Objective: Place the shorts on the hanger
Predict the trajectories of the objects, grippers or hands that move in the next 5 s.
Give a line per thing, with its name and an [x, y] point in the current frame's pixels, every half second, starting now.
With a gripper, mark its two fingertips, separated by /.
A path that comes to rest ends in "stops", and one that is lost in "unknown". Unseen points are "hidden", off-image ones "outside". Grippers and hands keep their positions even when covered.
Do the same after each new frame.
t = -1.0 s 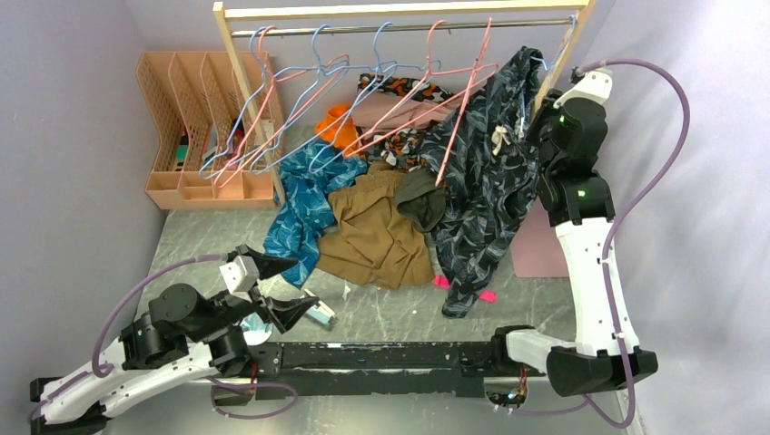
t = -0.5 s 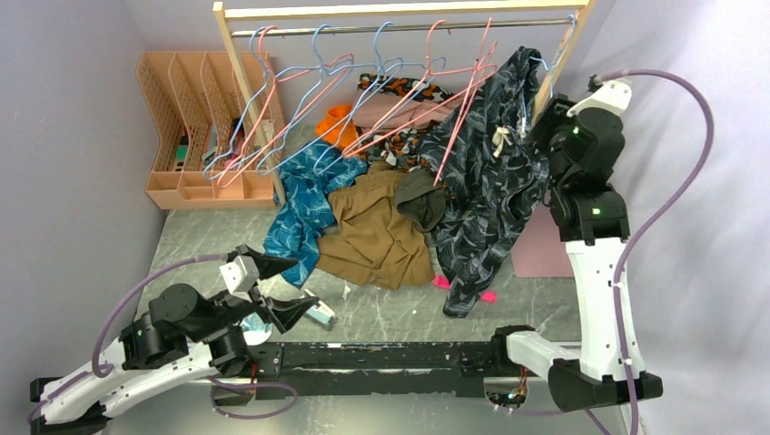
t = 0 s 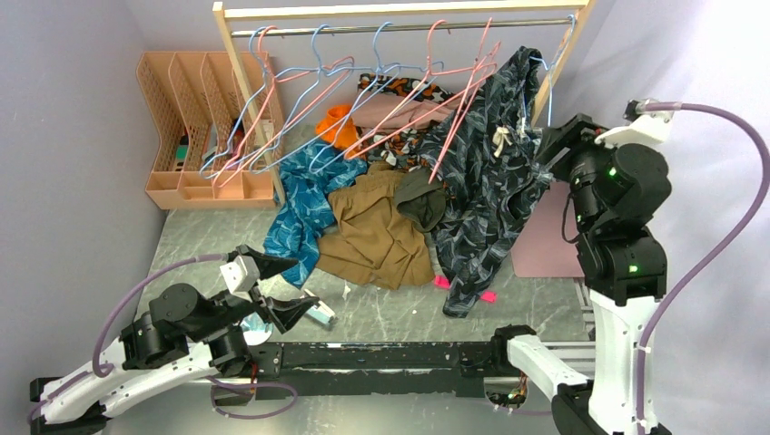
robot's right gripper: [546, 127]/[576, 138] [536, 165]/[563, 176] [562, 180]/[566, 182] [544, 162]/[547, 163] [542, 173]/[561, 181] [522, 195]/[561, 214] [502, 238]/[528, 253] [524, 225]/[524, 225] [523, 219]/[540, 230] [527, 206]/[554, 225] [476, 210]/[499, 217]

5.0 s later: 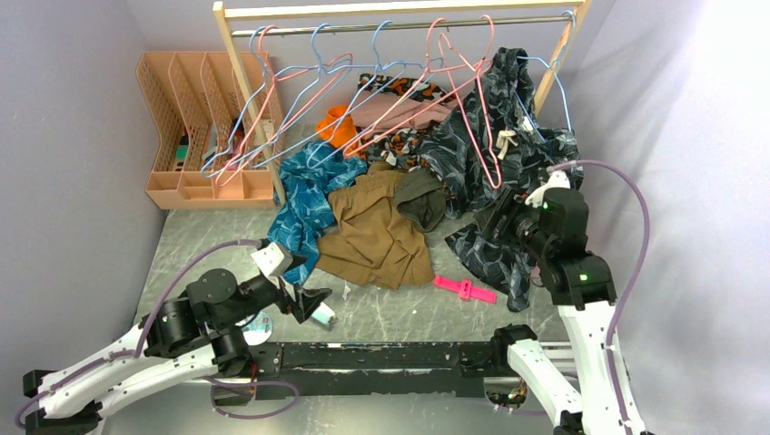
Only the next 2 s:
robot's left gripper: [308, 258]/[331, 288] [304, 255]/[329, 282] [290, 250]/[323, 263] [282, 250]/[315, 257] [275, 250]/[311, 247]
robot's right gripper: [476, 214]/[499, 221] [499, 219]/[523, 236] [485, 211]/[508, 226] [452, 218]/[473, 228] [452, 216]/[479, 230]

